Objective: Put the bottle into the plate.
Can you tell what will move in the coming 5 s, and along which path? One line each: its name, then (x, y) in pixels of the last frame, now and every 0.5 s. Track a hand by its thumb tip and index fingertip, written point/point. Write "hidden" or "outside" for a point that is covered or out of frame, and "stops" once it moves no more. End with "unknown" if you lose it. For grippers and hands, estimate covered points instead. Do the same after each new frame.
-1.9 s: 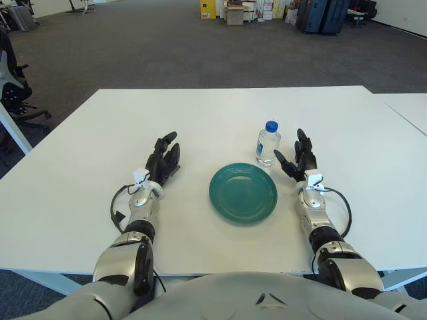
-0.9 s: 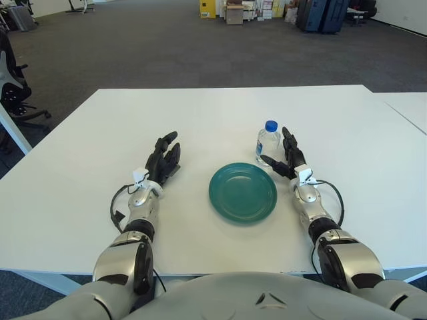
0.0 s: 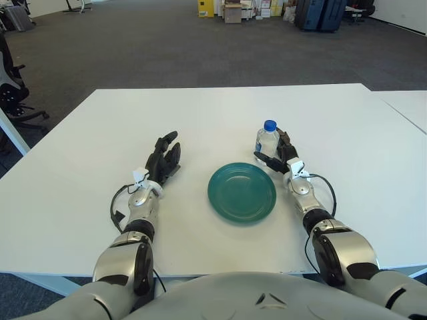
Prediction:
clear water bottle with blue cap: (268, 144) (268, 144) (267, 143) (265, 141) (265, 139) (267, 134) (268, 129) (266, 132) (259, 147) (250, 160) (244, 168)
right robot hand: (254, 153)/(276, 127) (251, 152)/(275, 129) (249, 150)/(275, 128) (248, 148)/(275, 127) (248, 145)/(275, 125) (249, 141)/(279, 120) (249, 137)/(282, 114) (247, 142)/(279, 114) (242, 159)/(268, 124) (234, 173)/(257, 135) (229, 182)/(250, 144)

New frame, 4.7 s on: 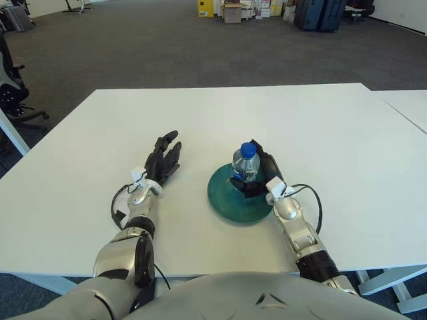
clear water bottle with blue cap: (246, 165) (242, 170) (240, 172) (241, 171) (232, 174) stops
right robot hand: (230, 179)/(252, 141) (227, 184)/(248, 146) (226, 186)/(247, 148) (224, 187)/(247, 147) (226, 182)/(231, 147) (227, 181)/(228, 138) (228, 181)/(231, 131) (270, 138)/(284, 99) (292, 132)/(312, 101) (295, 140)/(307, 119) (289, 141)/(293, 127)

